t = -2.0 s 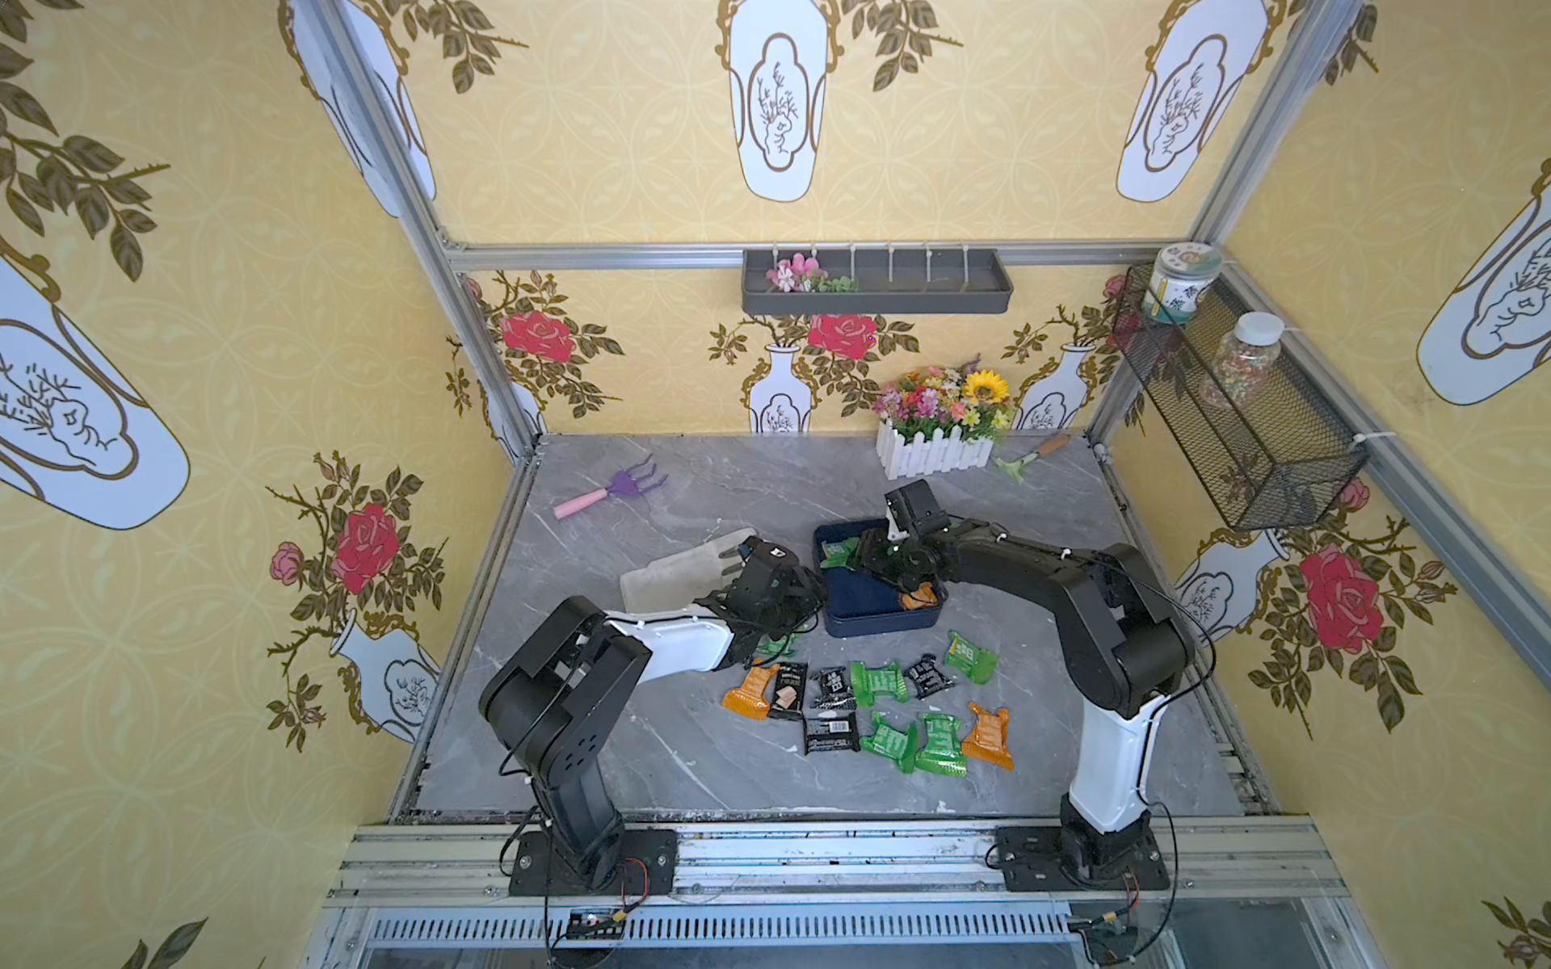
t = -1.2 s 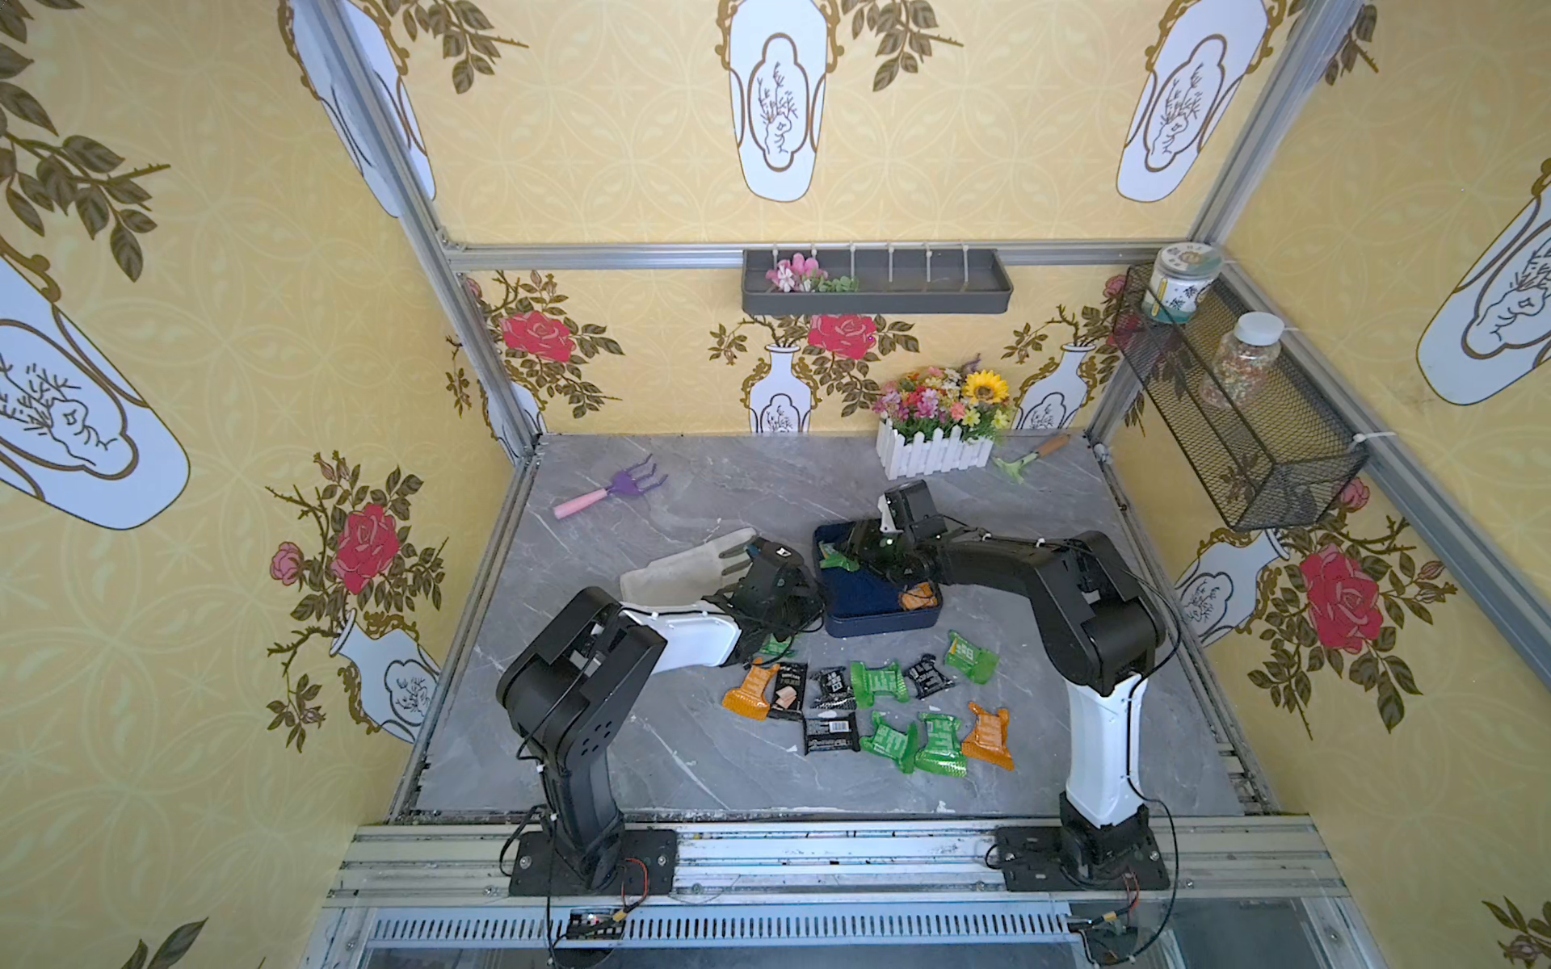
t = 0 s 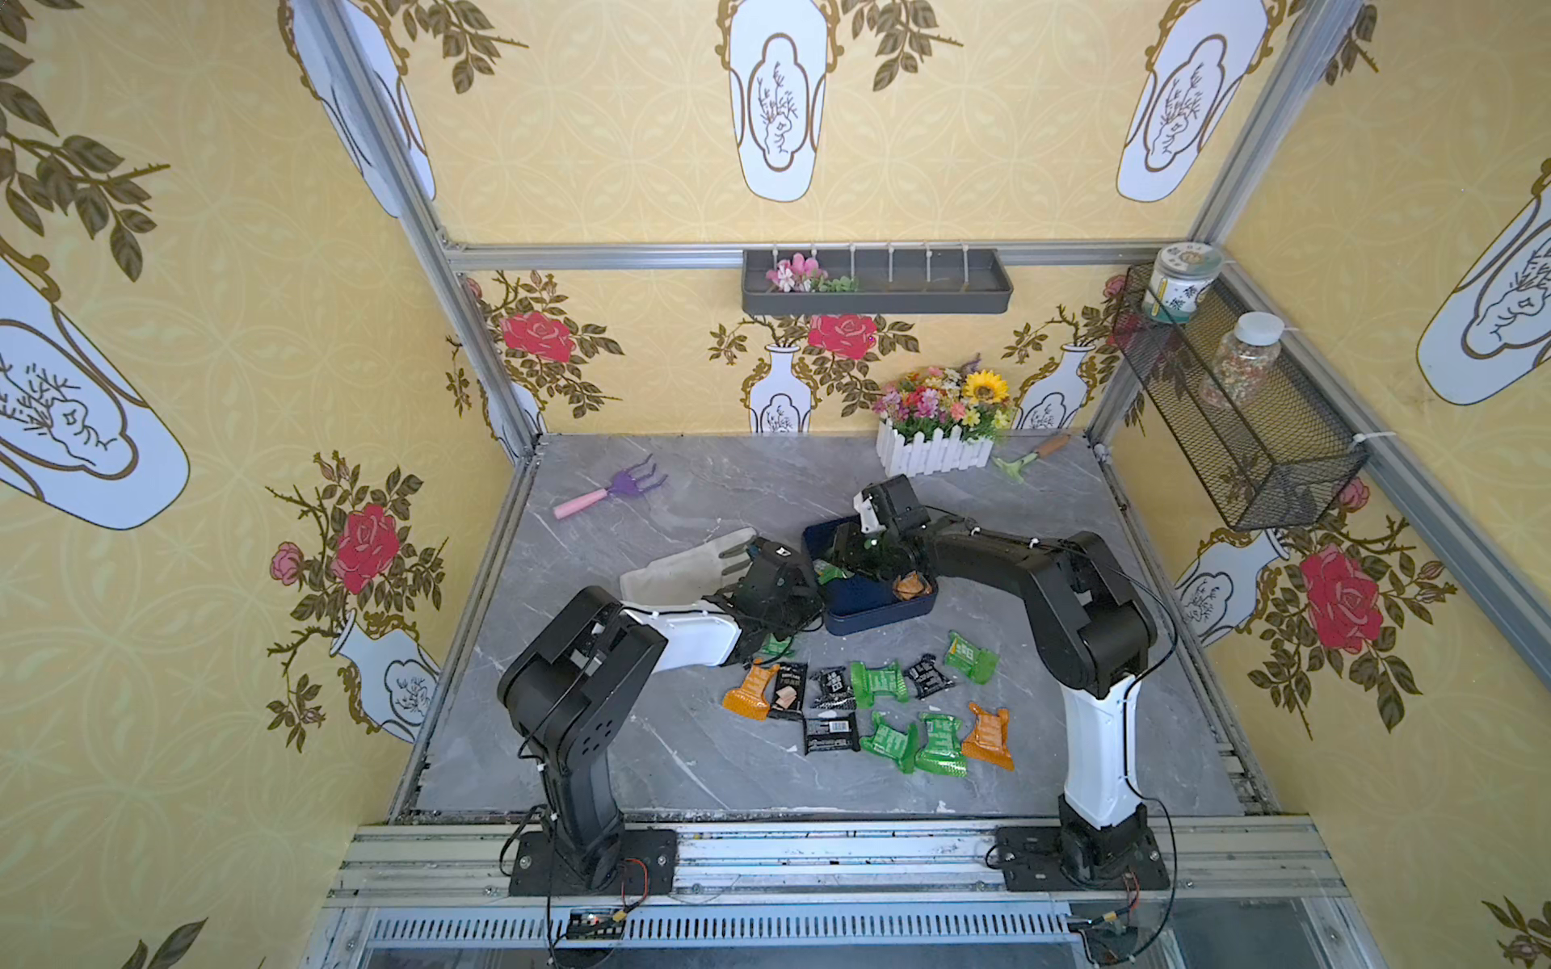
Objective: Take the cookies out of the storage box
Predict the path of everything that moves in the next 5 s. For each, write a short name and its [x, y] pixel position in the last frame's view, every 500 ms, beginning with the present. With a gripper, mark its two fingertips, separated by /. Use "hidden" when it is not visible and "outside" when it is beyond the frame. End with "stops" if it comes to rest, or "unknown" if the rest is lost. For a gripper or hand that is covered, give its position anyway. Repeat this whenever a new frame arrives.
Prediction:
green cookie packet: [834, 569] [834, 567] [836, 562] hidden hidden hidden [863, 564] [861, 559] [858, 547] hidden [975, 633]
right gripper: [831, 555]/[843, 572] [826, 562]/[841, 577] [846, 555]/[860, 572] [832, 559]/[847, 573] [824, 562]/[839, 574] [836, 564]/[852, 571] [848, 566]/[865, 568] [851, 560]/[868, 560] [880, 555]/[893, 561] [946, 583]/[958, 600] [954, 603]/[970, 619]

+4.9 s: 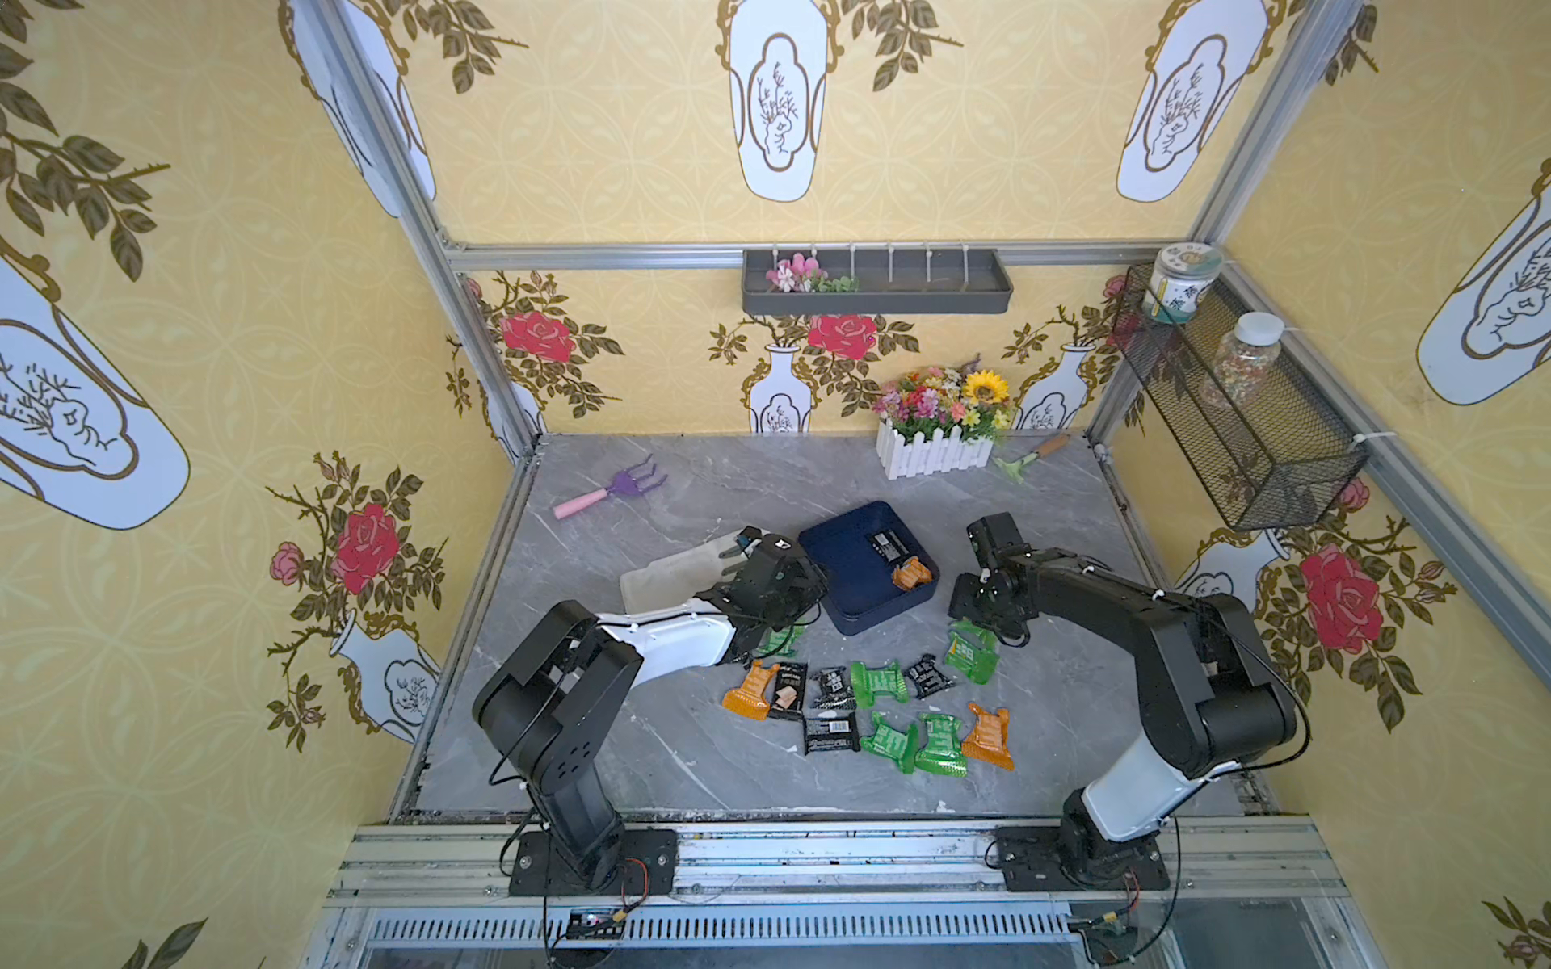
black cookie packet: [887, 547] [887, 547] [889, 555] [888, 557] [887, 560] [884, 562] [882, 562] [882, 564] [882, 564] [886, 543] [943, 563]
right gripper: [955, 615]/[977, 627] [952, 552]/[945, 584] [928, 535]/[923, 569] [895, 547]/[909, 568] [863, 560]/[894, 567] [854, 565]/[892, 573] [861, 559]/[892, 568] [871, 563]/[888, 569] [872, 564]/[887, 569] [876, 541]/[891, 546] [933, 557]/[948, 563]

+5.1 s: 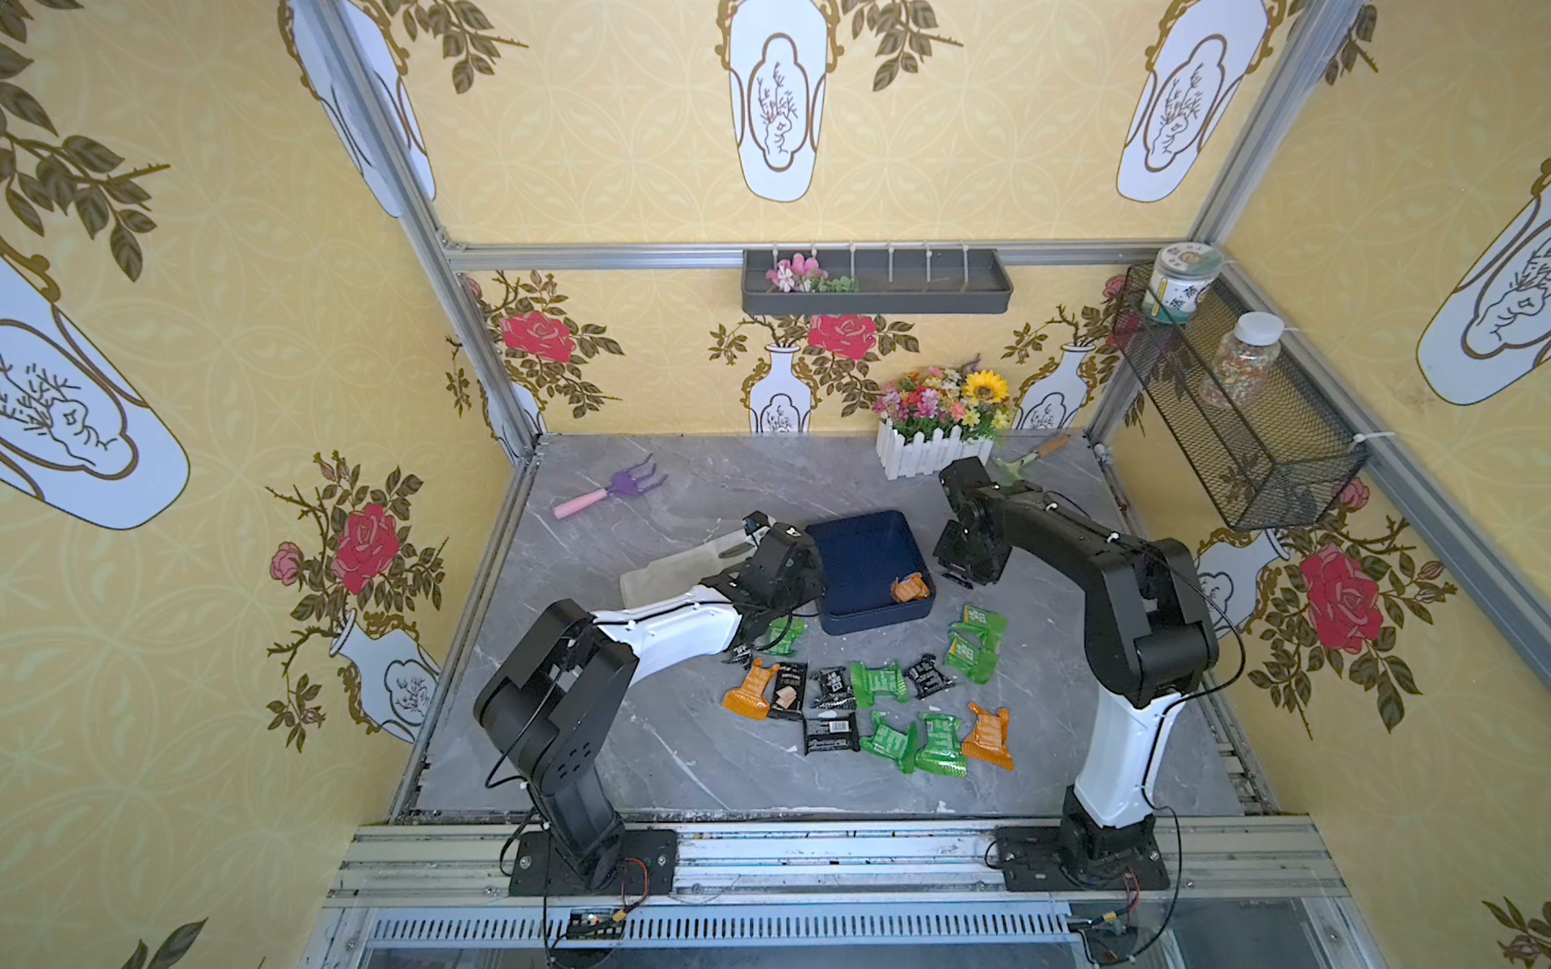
orange cookie packet: [909, 586] [909, 586] [909, 586] [909, 586] [909, 586] [907, 588] [909, 571] [876, 590] [823, 664] [792, 730] [780, 746]
left gripper: [809, 572]/[819, 584] [811, 568]/[823, 584] [852, 559]/[859, 584] [885, 557]/[887, 587] [897, 570]/[892, 594] [902, 579]/[894, 594] [903, 564]/[896, 576] [865, 583]/[863, 596] [811, 657]/[812, 672] [786, 716]/[784, 733] [791, 675]/[790, 708]
right gripper: [948, 562]/[962, 569] [946, 564]/[968, 575] [945, 549]/[959, 572] [955, 537]/[955, 569] [968, 541]/[962, 575] [973, 540]/[965, 574] [976, 538]/[966, 572] [974, 536]/[963, 570] stops

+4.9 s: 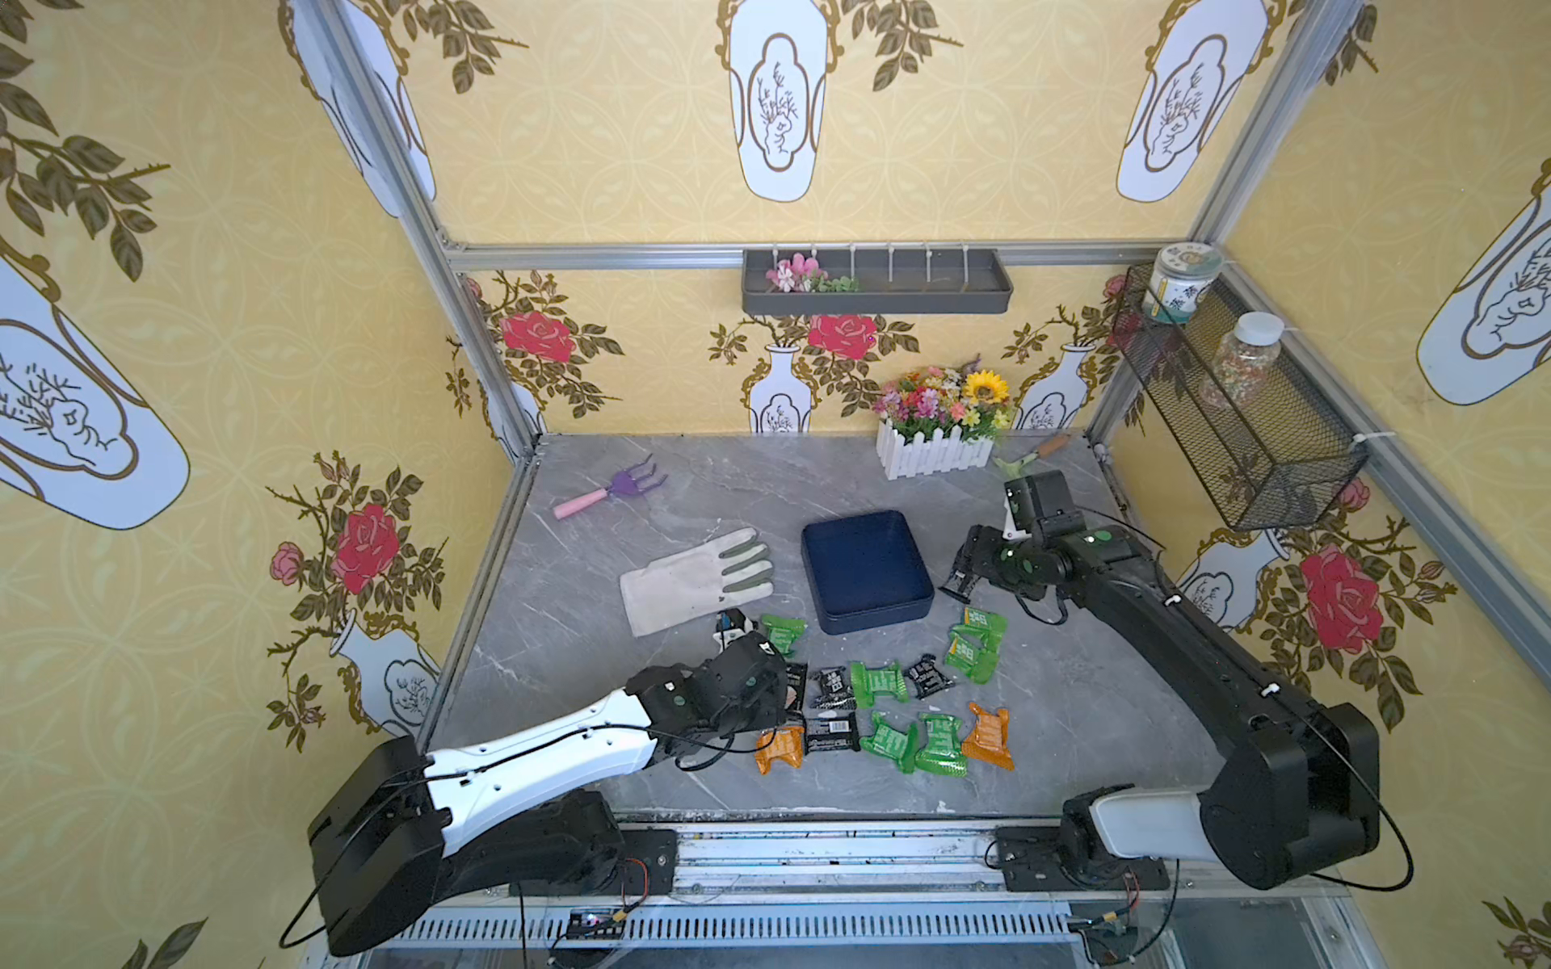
left gripper: [790, 688]/[788, 722] [797, 589]/[809, 615] [792, 562]/[807, 591] [788, 558]/[805, 587] [780, 552]/[802, 579] [766, 550]/[792, 577] [747, 546]/[775, 572] [717, 537]/[750, 563] [620, 529]/[673, 524] [587, 536]/[643, 532] [572, 556]/[630, 556]
right gripper: [972, 533]/[960, 569] [909, 545]/[916, 574] [897, 552]/[919, 564] [899, 559]/[921, 567] [894, 569]/[919, 572] [904, 557]/[926, 560] [897, 568]/[919, 572] [909, 546]/[919, 568] [1021, 557]/[1013, 590] [1028, 581]/[1020, 613] [1015, 598]/[1008, 630]

